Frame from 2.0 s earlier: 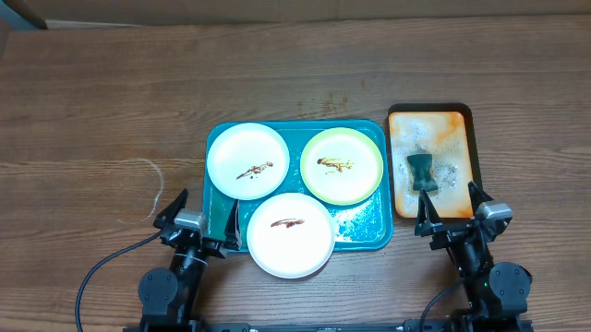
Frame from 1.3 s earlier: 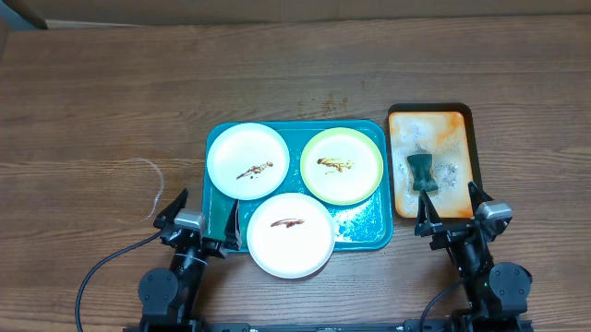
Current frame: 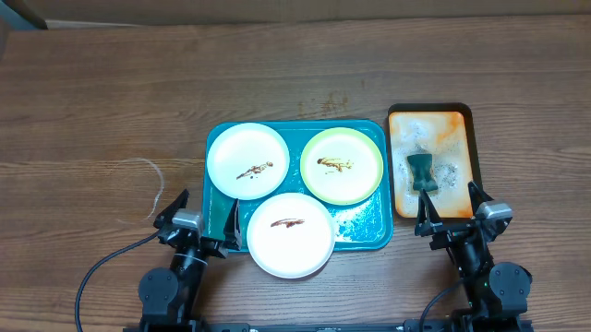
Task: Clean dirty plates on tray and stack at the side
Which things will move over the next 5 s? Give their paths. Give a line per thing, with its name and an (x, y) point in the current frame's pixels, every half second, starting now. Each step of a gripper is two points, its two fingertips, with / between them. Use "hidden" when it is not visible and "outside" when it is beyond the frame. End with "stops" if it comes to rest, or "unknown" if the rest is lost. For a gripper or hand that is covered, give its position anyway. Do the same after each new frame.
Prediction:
pinkish white plate: (291, 235) (291, 235) (291, 235) (291, 235) (291, 235) (291, 235) (293, 233) (291, 230) (287, 227) stops
robot's left gripper: (189, 192)/(236, 200) (185, 207)/(232, 211) (186, 212)/(233, 209) (213, 228)/(251, 217) (235, 249)/(266, 243) (245, 247)/(260, 245) (254, 240)/(254, 240) (247, 228)/(247, 228) stops
robot's right gripper: (424, 191)/(471, 185) (428, 192)/(472, 192) (426, 178)/(472, 188) (422, 167)/(468, 176) (424, 166)/(471, 175) (424, 166)/(471, 175) (424, 166)/(471, 175) (427, 166)/(461, 169) (415, 163)/(443, 165) (421, 177)/(431, 178) (428, 178)/(429, 178)

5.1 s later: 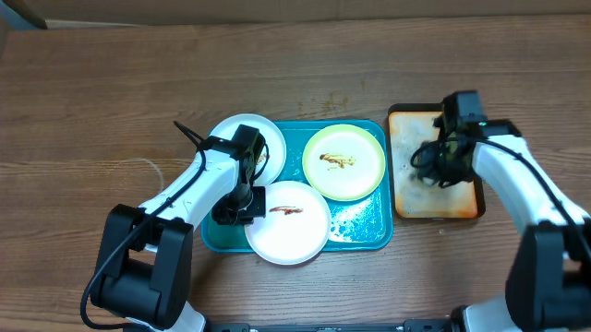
green and yellow sponge: (425, 166) (399, 163) (319, 179) (295, 193) (275, 205) (274, 205) (279, 205) (293, 206) (301, 204) (289, 199) (277, 195)
robot's right gripper: (431, 169)/(432, 169) (409, 165)/(410, 165) (326, 183)/(327, 183) (287, 205)/(288, 205) (272, 206)/(273, 206) (273, 205)/(274, 205) (272, 210)/(273, 210) (296, 209)/(296, 209) (298, 210)/(299, 210) (274, 206)/(274, 206) (280, 196)/(280, 196)

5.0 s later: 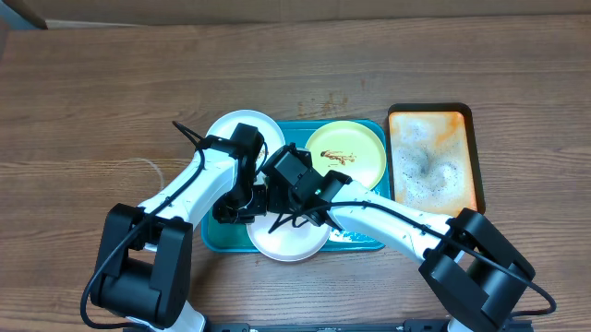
green and yellow sponge: (277, 195) (279, 196) (279, 196) (277, 196) (273, 199) (269, 208) (271, 211) (283, 204) (308, 209) (328, 212) (367, 178)
robot's right gripper: (280, 196)/(280, 196) (282, 199)/(283, 199) (278, 196)/(279, 196) (275, 195)/(275, 195) (272, 201)/(272, 201) (269, 207)/(270, 208) (268, 224)/(269, 224) (286, 207)/(286, 207) (313, 218)/(313, 219) (334, 214)/(334, 214) (342, 175)/(343, 175)

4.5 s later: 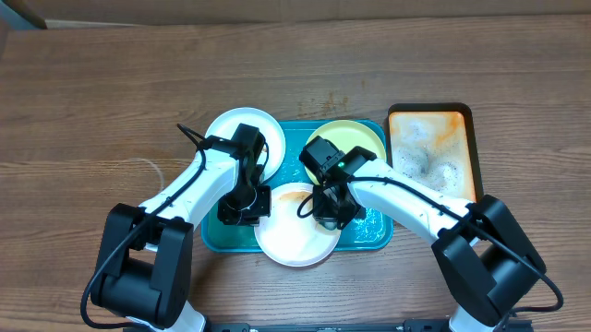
pinkish white plate: (297, 224) (286, 217) (277, 207) (272, 191) (277, 176) (281, 169) (277, 170) (248, 158) (211, 154) (180, 163) (149, 171)
green and yellow sponge: (328, 212) (367, 178) (400, 156) (426, 155) (436, 155) stops
robot's left gripper: (255, 225)/(255, 225) (250, 221)/(250, 221) (225, 206)/(225, 206) (220, 190)/(220, 190) (250, 176)/(250, 176) (248, 170)/(248, 170) (249, 171)/(249, 171) (225, 167)/(225, 167) (119, 169)/(119, 169) (103, 194)/(104, 193) (138, 150)/(154, 135)
robot's right gripper: (334, 214)/(334, 214) (342, 175)/(343, 175) (425, 152)/(426, 152) (441, 152)/(442, 152) (440, 158)/(440, 158) stops

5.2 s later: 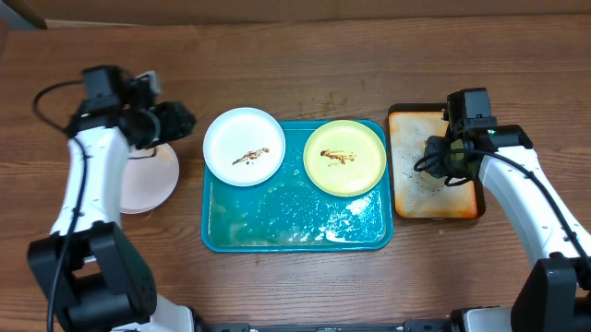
pale blue plate: (244, 147) (244, 147) (244, 147) (249, 151) (259, 158) (260, 175) (248, 196) (266, 204) stops
green and yellow sponge: (436, 157) (436, 157) (436, 157) (436, 157) (436, 157) (436, 156) (432, 153) (424, 172) (424, 171) (425, 169) (422, 173)
robot's left gripper: (171, 128)/(194, 119) (205, 99)/(231, 102) (211, 111)/(235, 115) (221, 129)/(225, 130) (222, 153)/(222, 153) (220, 177)/(220, 177) (208, 203)/(208, 203) (225, 210)/(225, 210) stops
robot's right gripper: (439, 162)/(442, 162) (439, 162)/(442, 162) (440, 161)/(441, 162) (440, 161)/(441, 162) (438, 162)/(440, 162) (438, 160)/(440, 160) (436, 156)/(437, 156) (429, 173)/(430, 173) (415, 186)/(416, 186) (427, 170)/(428, 171) (422, 183)/(423, 183)

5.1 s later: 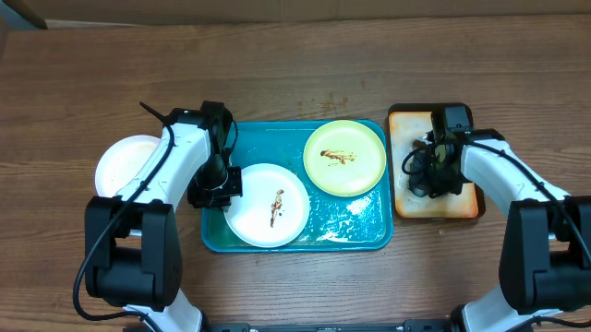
green and yellow sponge: (422, 173) (426, 160) (426, 161) (445, 158) (459, 148) (440, 151) (342, 169) (283, 192) (273, 200) (275, 200) (288, 195)
robot's right gripper: (423, 183)/(423, 183) (429, 162)/(430, 162) (431, 163)/(432, 163) (465, 162)/(466, 162) (464, 159)/(465, 160) (462, 160)/(462, 160) (339, 173)/(339, 173) (282, 204)/(282, 204) (275, 206)/(276, 206) (276, 207)/(276, 207) (291, 187)/(292, 187)

